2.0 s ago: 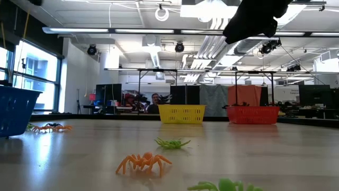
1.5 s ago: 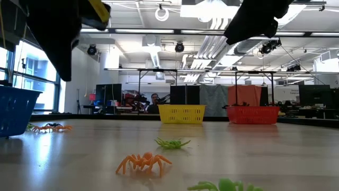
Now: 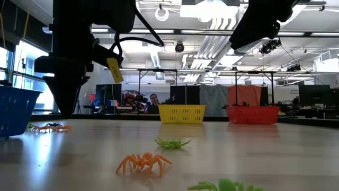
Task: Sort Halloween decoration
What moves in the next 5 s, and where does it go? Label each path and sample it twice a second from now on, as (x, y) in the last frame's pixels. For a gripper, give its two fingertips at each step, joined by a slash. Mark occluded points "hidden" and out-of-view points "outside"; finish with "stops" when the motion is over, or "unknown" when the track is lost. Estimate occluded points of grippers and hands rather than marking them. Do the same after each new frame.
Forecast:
orange toy spider: (63, 128) (63, 128) (64, 128) (77, 122) (111, 83) hidden hidden hidden hidden hidden hidden
robot's left gripper: (71, 112)/(68, 117) (57, 128)/(53, 134) (57, 132)/(55, 136) (70, 128)/(70, 128) (102, 100)/(102, 100) (107, 11)/(107, 11) outside outside outside outside outside
robot's right gripper: (231, 42)/(232, 48) (231, 42)/(232, 48) (231, 42)/(232, 48) (231, 45)/(232, 50) (231, 60)/(232, 63) (231, 60)/(232, 64) (229, 59)/(231, 62) (227, 57)/(229, 61) stops

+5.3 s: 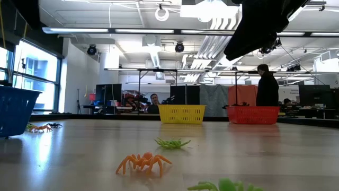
black toy spider: (53, 126) (53, 126) (53, 126) (53, 126) (54, 126) (55, 125) (70, 112) (115, 77) (181, 57) (216, 77) (228, 94)
robot's left gripper: (37, 30)/(37, 29) (59, 73)/(59, 76) (42, 102)/(43, 102) (47, 114)/(48, 114) (56, 121)/(58, 122) (50, 133)/(52, 133) (55, 128)/(55, 128) (123, 69)/(123, 69) (181, 57)/(181, 57) (224, 75)/(224, 75) (233, 88)/(233, 88)
robot's right gripper: (225, 55)/(228, 59) (226, 55)/(228, 59) (226, 55)/(228, 60) (227, 57)/(229, 61) (227, 57)/(229, 61) (228, 57)/(230, 61) (230, 60)/(232, 63) (233, 63)/(235, 66) (245, 36)/(248, 44) (282, 55)/(286, 60) (293, 66)/(298, 68)

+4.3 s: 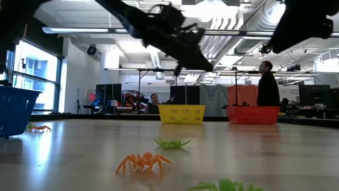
black toy spider: (211, 70) (223, 87) (235, 103) (236, 101) (239, 98) (239, 97) (236, 99) (234, 101) (235, 100) (236, 99) (237, 98)
robot's left gripper: (211, 69)/(211, 69) (235, 80)/(235, 80) (233, 101)/(233, 101) (236, 98)/(237, 98) (240, 95)/(245, 92) (240, 93)/(245, 93) (240, 88)/(244, 93) (239, 88)/(243, 92) (239, 89)/(242, 91) (239, 90)/(240, 90) (237, 89)/(242, 92)
robot's right gripper: (270, 46)/(274, 52) (292, 64)/(297, 66) (291, 67)/(296, 68) (290, 67)/(295, 68) stops

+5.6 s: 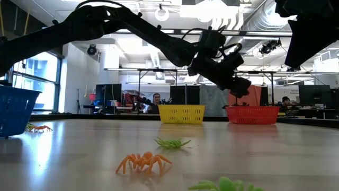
black toy spider: (240, 95) (236, 100) (245, 86) (240, 83) (243, 79) (244, 80) (243, 83) (244, 84) (247, 83) (250, 80) (251, 76)
robot's left gripper: (240, 88)/(247, 92) (239, 92)/(239, 93) (243, 84)/(246, 85) (238, 83)/(244, 78) (242, 79)/(245, 72) (242, 80)/(246, 73) (242, 82)/(246, 76) (242, 84)/(246, 79) (245, 83)/(249, 77) (248, 81)/(252, 75) (250, 76)/(253, 70)
robot's right gripper: (287, 66)/(293, 67) (287, 66)/(293, 67) (287, 66)/(293, 67) (286, 65)/(291, 67) (286, 65)/(291, 67) (291, 68)/(294, 69) (292, 67)/(295, 69) (271, 69)/(275, 70) (282, 74)/(286, 73) (280, 53)/(285, 54) (274, 57)/(280, 56)

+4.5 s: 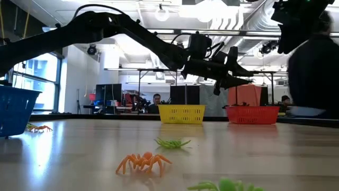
robot's left gripper: (248, 81)/(252, 75) (250, 76)/(253, 70) (251, 74)/(255, 68) (249, 75)/(253, 68) (248, 79)/(252, 73) (248, 78)/(251, 72) (248, 76)/(251, 70) (245, 77)/(249, 71) stops
robot's right gripper: (280, 53)/(285, 54) (274, 57)/(280, 56) (260, 69)/(265, 69) (252, 66)/(256, 67) (261, 77)/(266, 79) (255, 74)/(259, 78) (255, 73)/(256, 74) (256, 74)/(256, 74) (256, 75)/(256, 75) (250, 77)/(254, 80) (244, 78)/(248, 83)

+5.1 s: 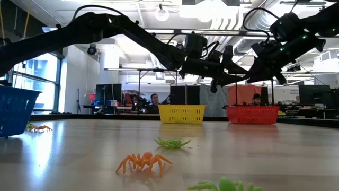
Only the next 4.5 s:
black toy spider: (245, 79) (248, 85) (255, 92) hidden hidden hidden hidden hidden hidden hidden
robot's left gripper: (244, 77)/(248, 71) (242, 79)/(246, 74) (243, 80)/(246, 74) (243, 80)/(246, 74) (245, 78)/(247, 72) (238, 72)/(238, 64) (171, 59)/(169, 53) (100, 11)/(98, 2) (76, 13)/(73, 6) (79, 5)/outside
robot's right gripper: (244, 79)/(247, 82) (251, 87)/(251, 87) (258, 94)/(258, 94) (258, 94)/(259, 94) (256, 93)/(263, 96) (267, 81)/(271, 88) (280, 65)/(284, 74) (326, 65)/(331, 78) outside outside

